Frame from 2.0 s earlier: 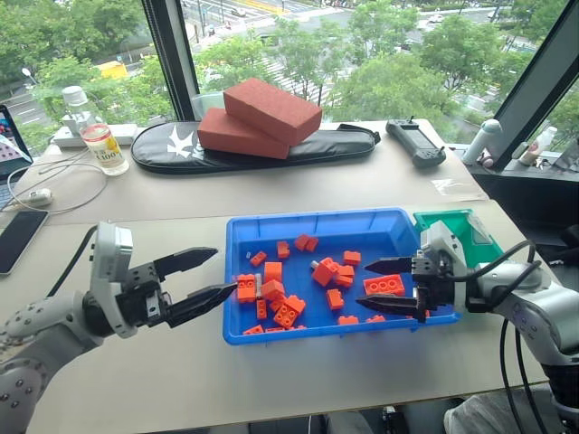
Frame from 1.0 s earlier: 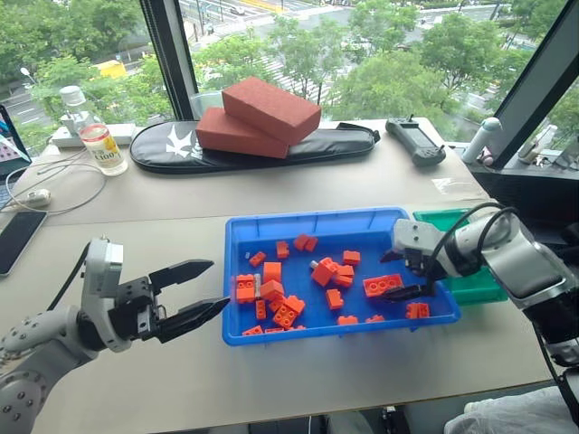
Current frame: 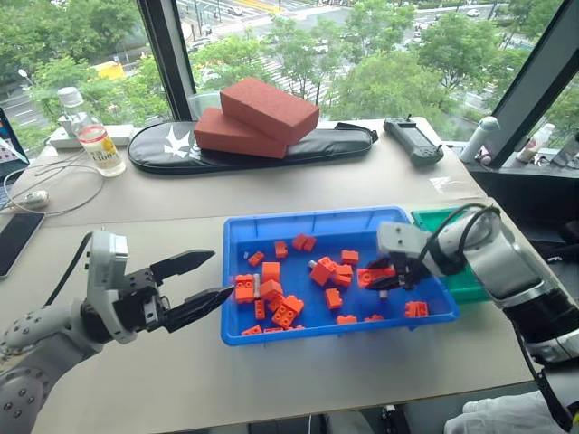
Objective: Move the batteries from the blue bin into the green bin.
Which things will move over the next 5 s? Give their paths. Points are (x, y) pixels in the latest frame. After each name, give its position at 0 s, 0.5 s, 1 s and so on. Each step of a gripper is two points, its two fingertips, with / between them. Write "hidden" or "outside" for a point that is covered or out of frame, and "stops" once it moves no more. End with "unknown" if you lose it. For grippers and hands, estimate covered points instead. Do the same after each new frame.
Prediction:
grey battery: (383, 288) (365, 284) (360, 284) (356, 283) (353, 283) (369, 269) (444, 227) (438, 241) hidden hidden hidden
long red toy brick: (376, 277) (362, 236) stops
square red toy brick: (323, 270) (320, 269) (320, 269) (320, 269) (320, 269) (323, 269) (319, 269) (319, 269) (323, 269) (321, 269) (331, 244)
right gripper: (366, 267)/(365, 288) (362, 220)/(355, 241) (359, 236)/(354, 263) (355, 253)/(353, 284) (353, 266)/(352, 301) (369, 256)/(365, 283) (451, 219)/(432, 238) (449, 193)/(422, 220) (331, 247)/(321, 280) (327, 256)/(312, 283) (322, 263)/(314, 276)

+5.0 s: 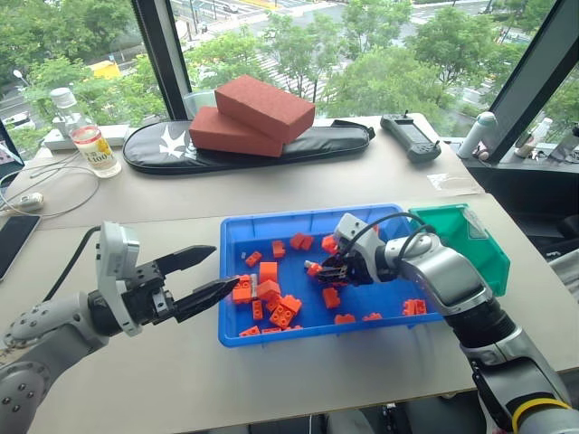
grey battery: hidden hidden hidden hidden (448, 243) (437, 240) (429, 237) stops
grey battery: (316, 268) (318, 262) (318, 262) (357, 229) (404, 186) (431, 225) (427, 234) stops
square red toy brick: (331, 244) (327, 238) (327, 239) (329, 239) (333, 240) (325, 238) (318, 237) (323, 238) hidden hidden hidden
square red toy brick: (269, 290) (269, 290) (269, 290) (270, 290) (272, 290) (265, 291) (260, 292) (263, 291) (267, 290) (277, 286) (284, 287)
left gripper: (216, 248)/(241, 278) (216, 248)/(241, 278) (216, 250)/(240, 280) (215, 251)/(238, 282) (214, 251)/(237, 282) (214, 247)/(237, 277) (170, 265)/(195, 293) (166, 281)/(190, 314) (173, 280)/(198, 314) (175, 279)/(201, 313) (179, 278)/(203, 312)
right gripper: (322, 263)/(314, 276) (325, 239)/(318, 250) (320, 256)/(310, 267) (361, 225)/(352, 233) (412, 185)/(401, 192) (437, 211)/(421, 219) (372, 198)/(355, 216) (265, 271)/(260, 300) (268, 265)/(253, 285) (266, 263)/(255, 281) (268, 255)/(261, 271)

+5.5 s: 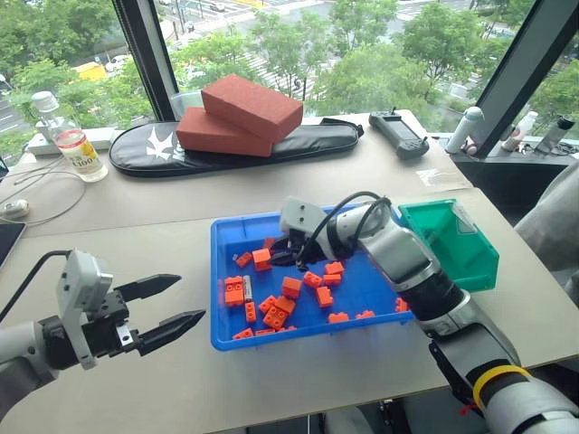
grey battery: (248, 288) (248, 288) (248, 287) (247, 287) (251, 284) (258, 281) (260, 278) stops
square red toy brick: (262, 259) (263, 260) hidden hidden hidden hidden hidden hidden (261, 248) (260, 246) hidden
right gripper: (271, 247)/(267, 261) (261, 272)/(244, 300) (254, 276)/(242, 305) (253, 276)/(242, 304) (246, 274)/(245, 295) (253, 272)/(251, 293) (257, 268)/(252, 295) (261, 264)/(252, 296) (246, 249)/(240, 288) (249, 260)/(247, 285) (240, 265)/(240, 291)

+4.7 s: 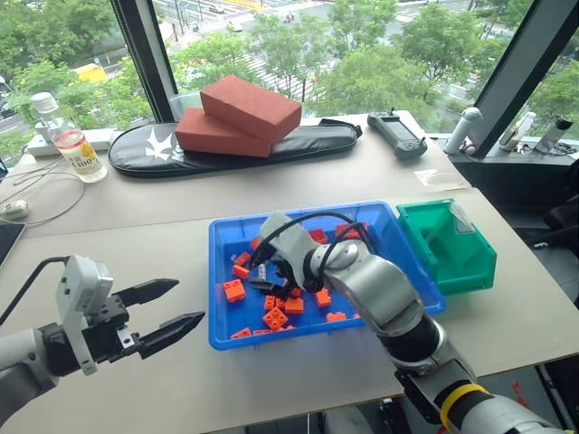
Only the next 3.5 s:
grey battery: (262, 274) (259, 276) (252, 275) (254, 269) (338, 256) (421, 243) hidden hidden
left gripper: (179, 281)/(205, 313) (175, 286)/(202, 318) (174, 286)/(202, 317) (173, 285)/(201, 316) (179, 278)/(205, 309) (185, 272)/(210, 302) (192, 268)/(215, 299) (198, 265)/(221, 297)
right gripper: (250, 264)/(250, 284) (236, 264)/(238, 291) (234, 263)/(247, 284) (240, 262)/(254, 288) (335, 237)/(329, 255) (430, 211)/(405, 223) (389, 207)/(375, 231) (334, 223)/(334, 259)

